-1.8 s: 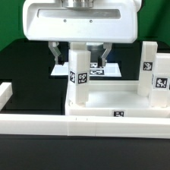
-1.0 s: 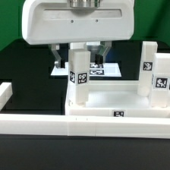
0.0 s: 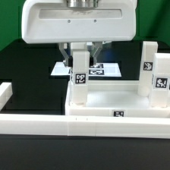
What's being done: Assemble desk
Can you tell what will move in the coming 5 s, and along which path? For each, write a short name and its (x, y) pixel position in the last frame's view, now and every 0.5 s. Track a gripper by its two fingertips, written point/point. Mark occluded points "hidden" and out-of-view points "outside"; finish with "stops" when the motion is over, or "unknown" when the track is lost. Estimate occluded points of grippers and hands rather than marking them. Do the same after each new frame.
gripper: (72, 65)/(87, 65) (70, 65)/(84, 66) (70, 64)/(82, 67) (66, 64)/(96, 68) (64, 66)/(98, 66) (65, 68)/(98, 65) (66, 69)/(93, 64) (69, 68)/(87, 65) (72, 67)/(85, 65) (70, 67)/(85, 67) (70, 67)/(84, 68)

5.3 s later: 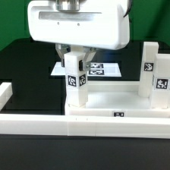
gripper: (69, 67)/(82, 69) (64, 66)/(91, 70) (66, 67)/(101, 68) (64, 69)/(98, 67) (64, 70)/(94, 66) (66, 71)/(87, 67) (70, 69)/(84, 68) (70, 69)/(85, 69) (72, 69)/(85, 70) (74, 68)/(84, 71) (66, 68)/(95, 72)

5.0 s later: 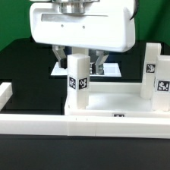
gripper: (66, 68)/(95, 72) (63, 70)/(98, 69) (62, 72)/(94, 67) (66, 72)/(87, 67) (70, 71)/(83, 68) (70, 70)/(86, 69) (71, 69)/(85, 70) (73, 69)/(85, 71) (64, 68)/(94, 72) (68, 71)/(103, 71) (66, 73)/(99, 69)

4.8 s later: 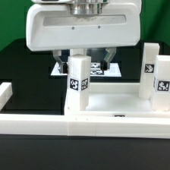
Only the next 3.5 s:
white desk leg: (79, 83) (77, 83) (78, 82) (79, 81) (78, 81) (77, 81) (73, 80) (71, 80)
white desk top: (119, 102) (119, 102) (119, 102) (119, 102) (119, 101) (119, 101) (116, 102) (114, 102)
gripper: (67, 72)/(101, 70) (66, 74)/(96, 68) (66, 75)/(90, 68) (72, 73)/(84, 70) (70, 72)/(84, 70) (70, 71)/(85, 72) (64, 69)/(78, 72) (58, 69)/(84, 73)

